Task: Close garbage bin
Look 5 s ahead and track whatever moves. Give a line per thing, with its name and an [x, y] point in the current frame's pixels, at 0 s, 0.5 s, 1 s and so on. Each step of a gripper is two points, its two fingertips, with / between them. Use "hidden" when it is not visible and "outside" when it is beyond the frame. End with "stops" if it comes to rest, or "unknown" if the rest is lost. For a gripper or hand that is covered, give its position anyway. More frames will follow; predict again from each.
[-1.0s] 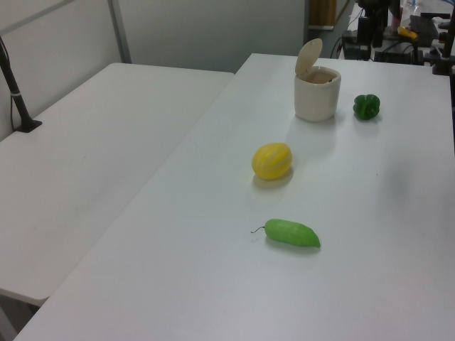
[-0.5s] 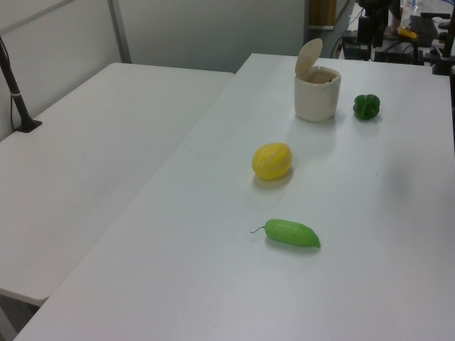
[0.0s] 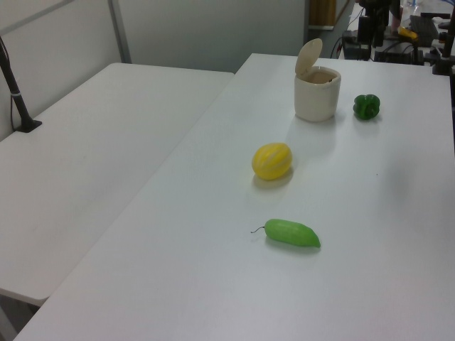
cream garbage bin lid: [309, 58] [309, 58] [309, 58] [309, 58] [309, 58] [309, 58] [309, 58] [309, 58] [309, 58] [315, 62] [317, 69]
gripper: [379, 46]/[367, 57] [380, 45]/[367, 56] [378, 44]/[368, 53] [368, 37]/[363, 40] [348, 18]/[346, 19] outside outside [311, 20]/[307, 21] [311, 40]/[308, 40] [317, 55]/[316, 55] [318, 68]/[318, 69]

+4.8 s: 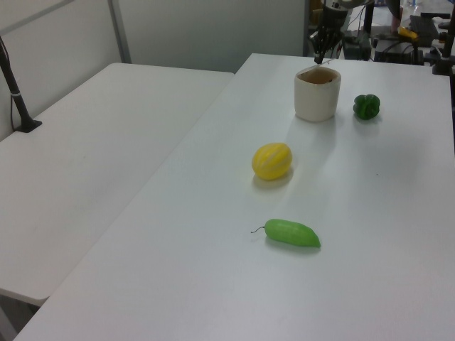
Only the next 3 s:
gripper: [318, 63]/[317, 63] [320, 77]/[319, 77] [319, 80]/[319, 80] [320, 78]/[319, 79] [337, 62]/[329, 65] [357, 58]/[343, 69] [372, 54]/[359, 65]

